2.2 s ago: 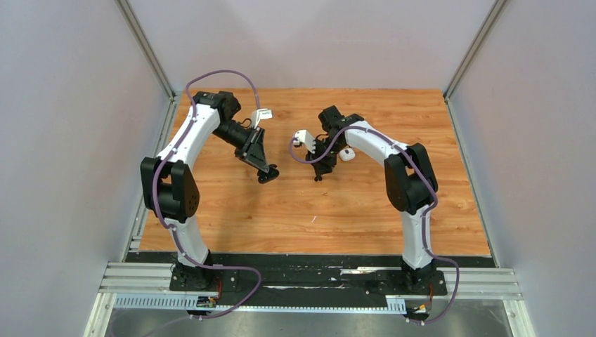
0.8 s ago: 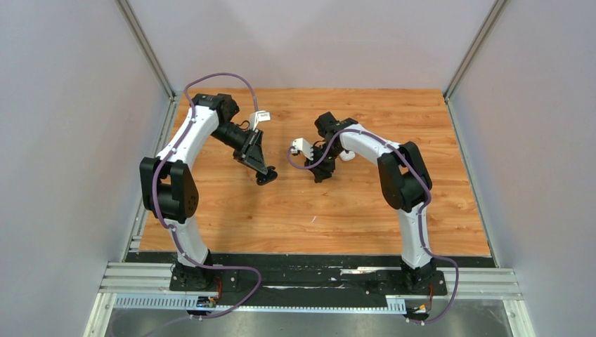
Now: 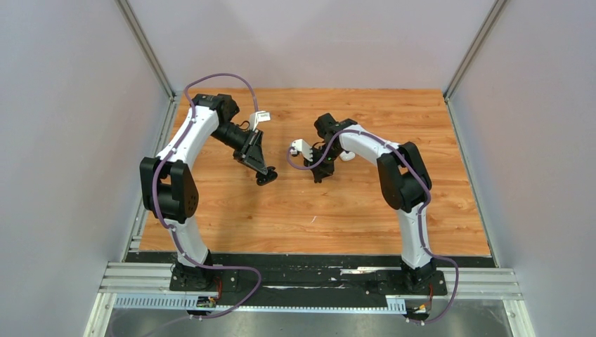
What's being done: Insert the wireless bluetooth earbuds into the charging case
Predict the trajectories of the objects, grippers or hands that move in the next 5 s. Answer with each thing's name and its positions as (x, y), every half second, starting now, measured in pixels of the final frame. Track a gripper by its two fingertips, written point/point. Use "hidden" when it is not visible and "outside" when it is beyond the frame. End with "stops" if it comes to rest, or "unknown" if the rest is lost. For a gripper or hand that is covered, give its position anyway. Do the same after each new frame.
black charging case: (267, 176) (267, 176) (267, 176) (267, 176) (267, 176) (267, 176) (275, 172) (282, 170) stops
robot's left gripper: (265, 172)/(266, 172) (265, 172)/(267, 172) (265, 172)/(267, 172) (265, 172)/(267, 172) (265, 172)/(267, 172) (265, 172)/(267, 172) (267, 171)/(269, 171) (281, 164)/(284, 164) (287, 166)/(289, 166) stops
robot's right gripper: (316, 180)/(316, 180) (315, 176)/(315, 175) (318, 176)/(318, 173) (318, 177)/(318, 174) (318, 180)/(318, 175) (318, 182)/(318, 181) (314, 155)/(314, 154) (289, 168)/(288, 167) (279, 173)/(278, 172) stops

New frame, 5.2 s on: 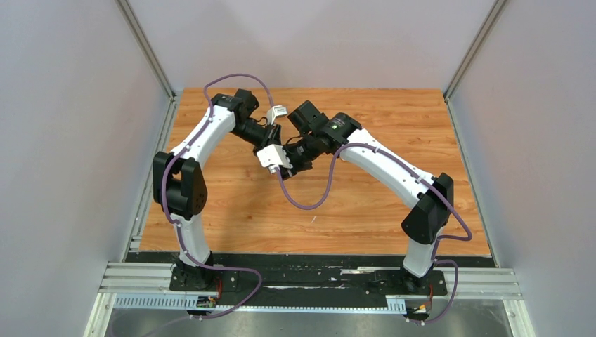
black charging case: (284, 172) (284, 172) (283, 171) hidden hidden hidden (287, 170) (287, 165) (287, 160) stops
robot's left gripper: (286, 167)/(288, 166) (286, 167)/(288, 166) (284, 166)/(286, 165) (284, 166)/(286, 166) (283, 164)/(285, 163) (284, 163)/(285, 162) (284, 166)/(285, 165) (284, 163)/(284, 162) (286, 156)/(286, 156) stops
robot's right gripper: (284, 172)/(283, 171) (285, 173)/(284, 172) (283, 173)/(282, 172) (282, 173)/(282, 171) (283, 172)/(281, 168) (286, 177)/(282, 165) (297, 159)/(296, 142) (311, 154)/(313, 141) (294, 163)/(294, 150) (293, 165)/(294, 153) (293, 160)/(294, 156)

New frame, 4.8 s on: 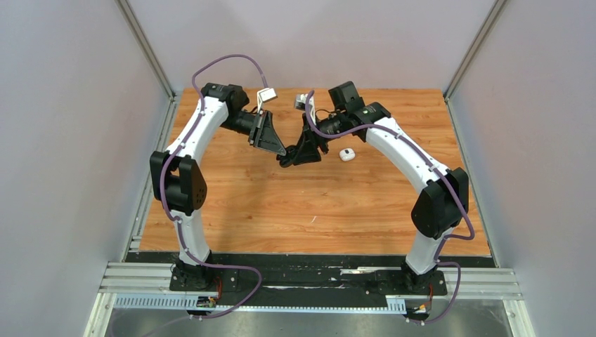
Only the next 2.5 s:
black charging case: (288, 157) (287, 157) (291, 156) (305, 177) stops
robot's left gripper: (287, 153)/(287, 153) (287, 153)/(286, 155) (284, 153)/(287, 156) (268, 148)/(275, 150) (265, 153)/(275, 154) (240, 143)/(262, 148)
robot's right gripper: (293, 163)/(294, 154) (292, 159)/(293, 156) (296, 157)/(297, 157) (308, 182)/(312, 184) (310, 163)/(329, 163) (335, 111)/(361, 108)

